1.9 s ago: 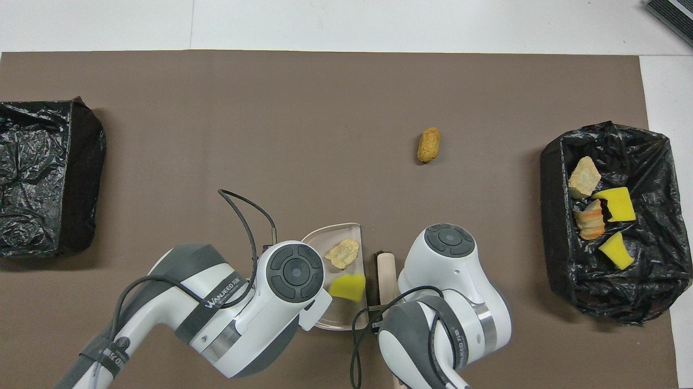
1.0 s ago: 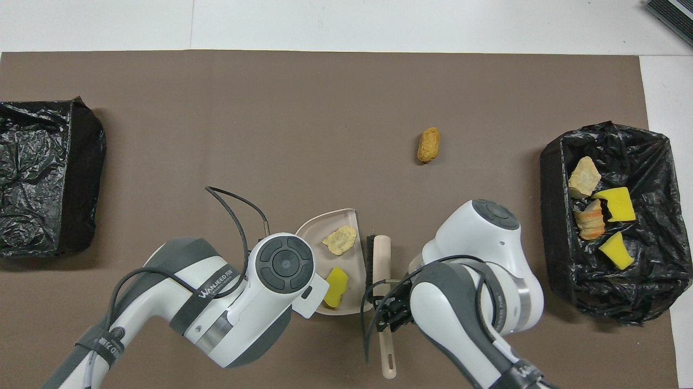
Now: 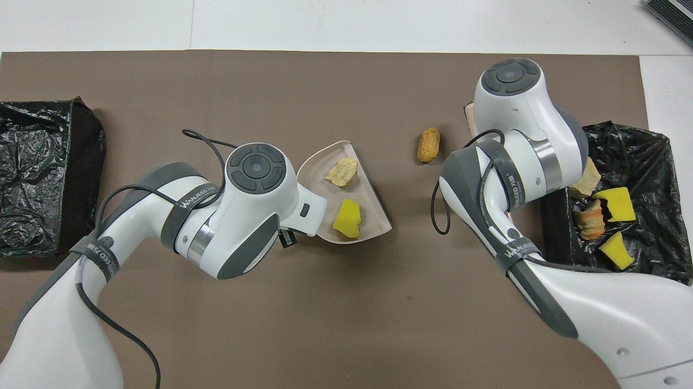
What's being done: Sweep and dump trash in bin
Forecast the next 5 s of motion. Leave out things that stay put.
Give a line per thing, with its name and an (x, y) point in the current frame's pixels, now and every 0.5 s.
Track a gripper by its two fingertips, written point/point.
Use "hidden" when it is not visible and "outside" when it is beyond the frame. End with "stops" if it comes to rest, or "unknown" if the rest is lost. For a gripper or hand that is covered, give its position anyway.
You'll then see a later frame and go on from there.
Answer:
beige dustpan: (334, 198) (325, 196) (320, 194) (313, 194) (300, 197) (227, 189) (130, 175) (127, 171) (118, 167) (61, 155) (48, 155)
beige hand brush: (482, 168) (473, 154) (407, 188) (382, 210) (400, 220) (449, 245) (488, 286) (440, 299) (377, 322) (345, 341) (345, 341)
brown nugget: (429, 145) (429, 145) hidden (334, 211) (318, 214) (245, 209) (150, 198) (147, 195) (141, 190) (88, 180) (70, 183)
yellow sponge piece: (348, 217) (338, 215) (336, 213) (322, 216) (297, 217) (220, 210) (123, 200) (120, 196) (113, 192) (61, 183) (41, 184)
pale croissant piece: (341, 172) (331, 170) (327, 168) (324, 170) (314, 174) (245, 165) (150, 149) (147, 145) (139, 141) (83, 128) (66, 131)
robot's left gripper: (281, 226)/(275, 214) (274, 225)/(268, 213) (274, 226)/(268, 215) (265, 224)/(260, 212) (232, 215)/(230, 202) (127, 201)/(127, 186) (55, 197)/(53, 182) (53, 195)/(51, 180) (41, 188)/(38, 172) outside outside
robot's right gripper: (495, 177)/(484, 179) (456, 184)/(445, 188) (409, 231)/(399, 235) (379, 245)/(370, 247) (434, 245)/(423, 245) (483, 279)/(471, 279) (505, 309)/(493, 309) (450, 322)/(439, 323) (367, 359)/(355, 359) (357, 371)/(345, 371) (358, 373)/(346, 374)

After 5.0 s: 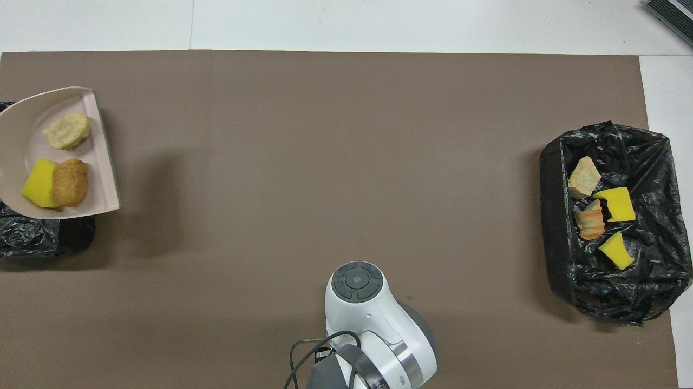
beige dustpan: (49, 155) (9, 164) (4, 171) hidden (111, 158) (233, 158) (291, 163) (316, 175) (342, 189) (348, 192) (348, 192)
brown nugget: (70, 183) hidden hidden (33, 213) (33, 213) (33, 213) (33, 213) (33, 213) (33, 213) (33, 213) hidden
yellow sponge piece: (41, 184) hidden hidden (2, 207) (2, 207) (2, 207) (2, 207) (2, 207) (2, 207) (2, 207) hidden
pale croissant piece: (67, 131) (0, 141) (9, 153) (39, 175) hidden hidden (39, 175) (39, 175) (39, 175) (39, 175) hidden
robot's left gripper: outside outside outside outside (44, 176)/(40, 160) (205, 207)/(193, 198) (300, 217)/(286, 215) (337, 226)/(323, 225) (353, 236)/(334, 235) (321, 217)/(278, 217) (201, 185)/(152, 184)
robot's right gripper: (358, 373)/(346, 374) (364, 355)/(326, 360) (420, 270)/(375, 272) (502, 204)/(456, 211) (593, 164)/(544, 169) (686, 156)/(628, 158) (685, 170)/(624, 169) (678, 177)/(618, 176) (672, 177)/(612, 176) stops

